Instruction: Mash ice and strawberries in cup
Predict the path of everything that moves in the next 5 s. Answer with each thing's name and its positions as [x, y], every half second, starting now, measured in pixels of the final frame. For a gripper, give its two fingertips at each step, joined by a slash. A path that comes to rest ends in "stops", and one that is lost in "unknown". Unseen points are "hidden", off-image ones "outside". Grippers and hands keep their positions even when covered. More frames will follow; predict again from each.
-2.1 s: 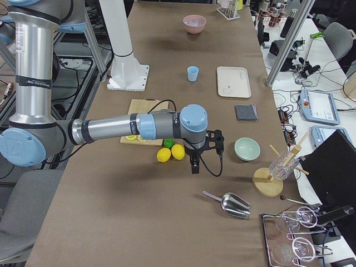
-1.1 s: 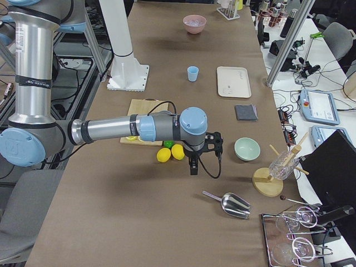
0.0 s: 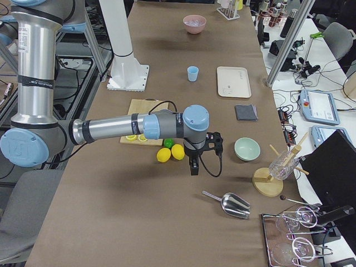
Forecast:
robot's left gripper: [195, 1]/[193, 5] [192, 7]/[192, 11] [190, 14]/[192, 19] [186, 19]/[189, 23] [184, 22]/[186, 27] [184, 24]/[186, 28] [185, 24]/[186, 28] stops

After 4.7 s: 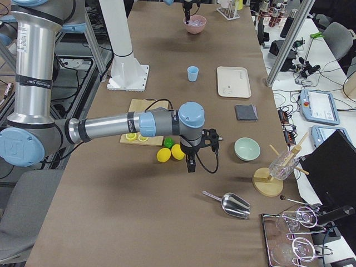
clear ice cube: [191, 24] [191, 24] [191, 24] [191, 24] [193, 24] [201, 22] [200, 35] [198, 48] [197, 55] [195, 62] [194, 68]
robot's left gripper: [186, 26]/[186, 28] [186, 27]/[187, 29] [186, 28]/[186, 30] [186, 28]/[186, 29] [192, 27]/[192, 28] [201, 24]/[201, 24] [202, 36]/[203, 37] [197, 54]/[198, 55] [194, 64]/[194, 65] [193, 67]/[193, 69] [194, 69]/[195, 71]
robot's right gripper: [188, 151]/[190, 170] [187, 151]/[189, 169] [187, 151]/[189, 170] [187, 151]/[189, 170] [188, 150]/[190, 169] [188, 147]/[191, 166] [188, 146]/[191, 164] [188, 144]/[191, 162] [188, 139]/[192, 157] stops

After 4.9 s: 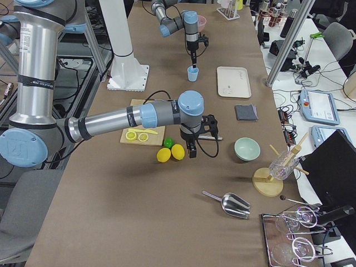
robot's left gripper: [194, 69]/[195, 71] [197, 60]/[198, 66] [200, 41]/[198, 46] [199, 21]/[194, 27] [195, 18]/[189, 22] [194, 19]/[189, 23] [195, 21]/[190, 25] [194, 22]/[189, 25] [193, 22]/[189, 25] stops

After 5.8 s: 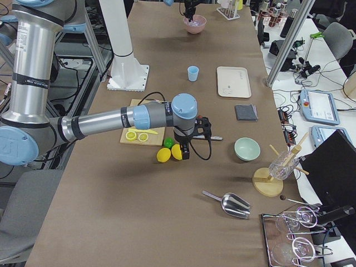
clear ice cube: [191, 22] [195, 21] [198, 19] [201, 30] [199, 44] [196, 56] [195, 62] hidden hidden hidden hidden
robot's left gripper: [191, 25]/[189, 26] [192, 22]/[190, 23] [199, 21]/[197, 22] [201, 32]/[200, 33] [200, 47]/[199, 48] [195, 60]/[194, 61] [195, 64]/[194, 65] [194, 63]/[192, 68] [198, 53]/[196, 59] [202, 32]/[198, 38] [194, 23]/[191, 27]

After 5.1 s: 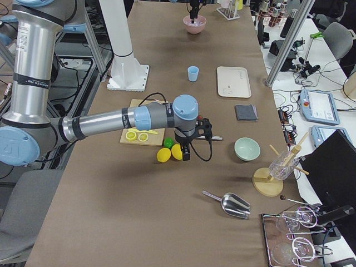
clear ice cube: [188, 23] [188, 23] [188, 23] [188, 23] [188, 23] [188, 23] [188, 23] [188, 23] [188, 23] [194, 22] [201, 21]
robot's left gripper: [193, 22]/[190, 26] [188, 19]/[187, 24] [189, 20]/[188, 25] [188, 22]/[186, 26] [187, 23]/[185, 28] [187, 24]/[184, 28] [186, 26]/[185, 28] [186, 26]/[185, 28] [186, 26]/[185, 27] [189, 23]/[188, 24] [201, 22]/[200, 23]

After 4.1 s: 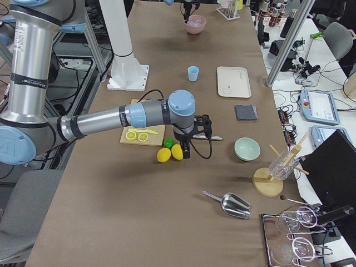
clear ice cube: [188, 23] [196, 22] [202, 22] [201, 38] [200, 54] [197, 63] [194, 66] hidden hidden hidden hidden
robot's left gripper: [187, 25]/[186, 27] [191, 22]/[191, 23] [203, 24]/[202, 25] [202, 41]/[201, 42] [201, 57]/[201, 59] [195, 65]/[195, 67] [194, 68]/[194, 70] [199, 59]/[199, 65] [200, 45]/[198, 51] [199, 40]/[197, 46] [199, 40]/[197, 46]
robot's right gripper: [183, 138]/[186, 156] [183, 138]/[186, 156] [183, 138]/[186, 156] [183, 138]/[186, 156] [183, 138]/[186, 157] [183, 138]/[186, 157] [184, 139]/[186, 157] [194, 128]/[197, 145] [204, 107]/[207, 121] [200, 106]/[204, 118] [197, 110]/[200, 120]

